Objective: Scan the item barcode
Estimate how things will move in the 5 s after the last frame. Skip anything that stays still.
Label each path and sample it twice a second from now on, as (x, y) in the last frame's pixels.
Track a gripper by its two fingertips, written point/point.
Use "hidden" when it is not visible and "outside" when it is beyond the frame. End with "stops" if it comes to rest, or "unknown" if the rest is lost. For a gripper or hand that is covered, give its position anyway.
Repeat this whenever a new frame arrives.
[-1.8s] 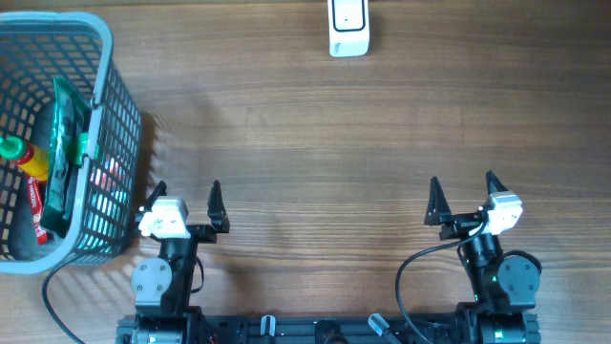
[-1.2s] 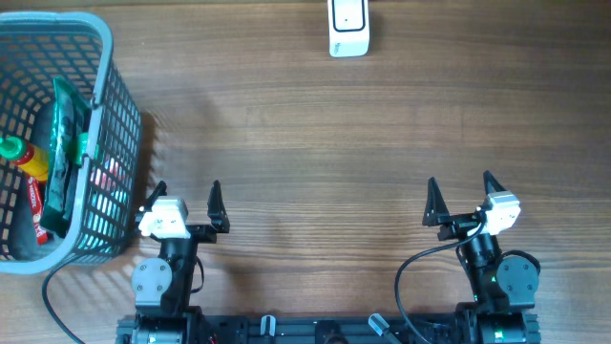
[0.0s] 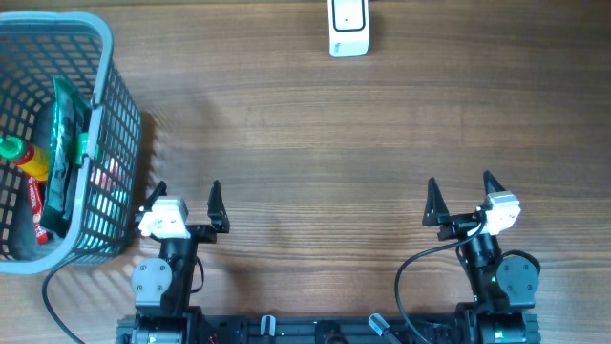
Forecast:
robot's left gripper: (166, 182)/(217, 183) (166, 182)/(217, 183) (166, 182)/(217, 183) (191, 178)/(238, 190) (180, 169)/(233, 186) (108, 107)/(178, 108) outside outside/(31, 72) outside/(54, 104) (20, 120)/(75, 114) (69, 117)/(79, 116)

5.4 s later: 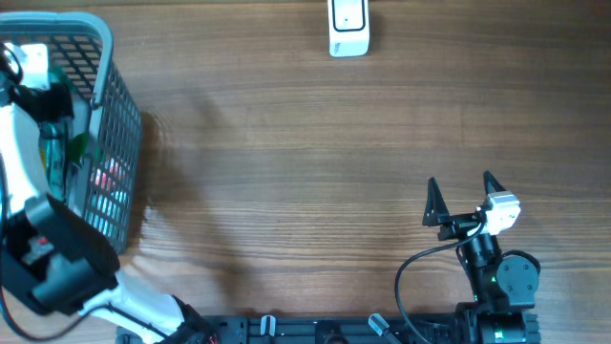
green and white flat packet: (57, 142) (23, 127) (24, 116) (96, 116) (191, 125) (278, 144) (321, 174) (339, 199) (343, 204) stops
robot's left gripper: (60, 101)/(60, 101) outside outside (51, 27)/(52, 27) (186, 71)/(186, 71) (308, 103)/(308, 103) (352, 140)/(355, 141) (345, 147)/(373, 152) (319, 146)/(357, 153) (264, 95)/(312, 104) (116, 48)/(179, 32)

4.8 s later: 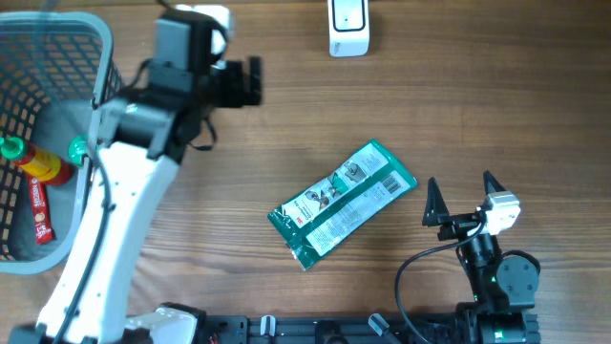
red sauce bottle with yellow label and green cap: (36, 161) hidden (36, 161) (36, 161) (36, 161) (36, 161) (36, 161) (31, 156) (23, 122) (25, 82) (138, 99)
robot's left gripper: (196, 67)/(253, 69) outside/(57, 27) outside (23, 168)/(11, 116) (9, 180)/outside (30, 181)/(15, 135) (28, 171)/(24, 156) (26, 169)/(22, 152) outside outside (116, 110)/(122, 91)

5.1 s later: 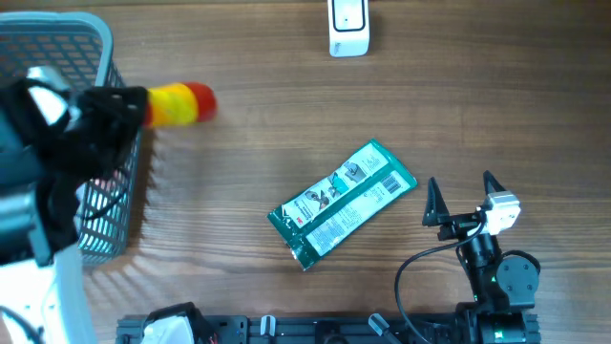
red sauce bottle with yellow label and green cap: (166, 105) (210, 130) (240, 146) (251, 149) (263, 150) (285, 139) (323, 132) (332, 136) (335, 143) stops
robot's left gripper: (139, 114)/(147, 96) (198, 132)/(212, 118) (233, 128)/(250, 120) (244, 126)/(261, 119) (246, 140)/(260, 132) (269, 129)/(284, 120) (313, 120)/(330, 117) (320, 126)/(337, 126) (314, 125)/(360, 130) (302, 93)/(354, 96) (188, 54)/(248, 38)

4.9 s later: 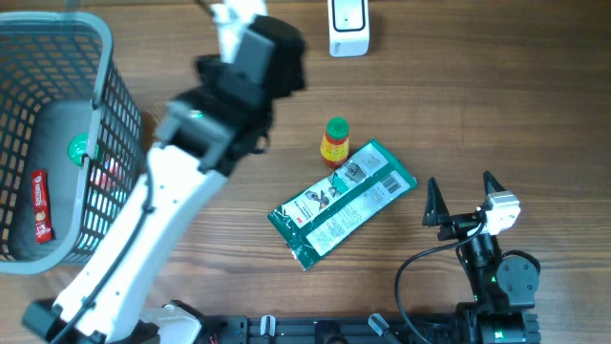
robot's left gripper: (221, 59)/(281, 49) (62, 64)/(114, 24) (10, 111)/(43, 61) (49, 144)/(74, 100) (68, 160)/(85, 116) (80, 171)/(98, 130) (84, 174)/(101, 134) (93, 167)/(105, 136) (92, 168)/(104, 139) (71, 160)/(81, 129) (19, 136)/(27, 96)

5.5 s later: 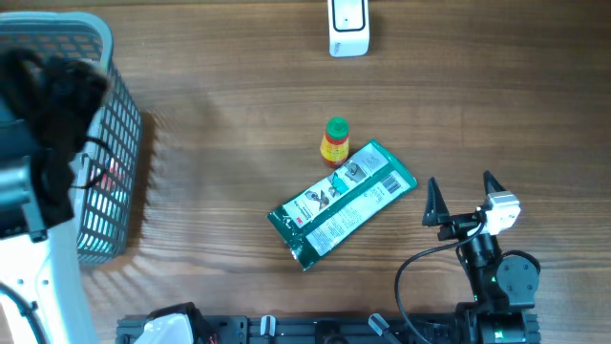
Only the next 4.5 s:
small jar with green lid: hidden hidden (237, 135) (260, 160) (278, 164) (283, 167) stops
robot's left gripper: (76, 105)/(94, 67) (172, 119)/(201, 93) (222, 135)/(252, 119) (244, 162)/(273, 153) (261, 163)/(292, 157) (268, 163)/(305, 157) (249, 145)/(296, 137) (154, 87)/(205, 57) (3, 116)/(28, 56) (46, 162)/(23, 111)

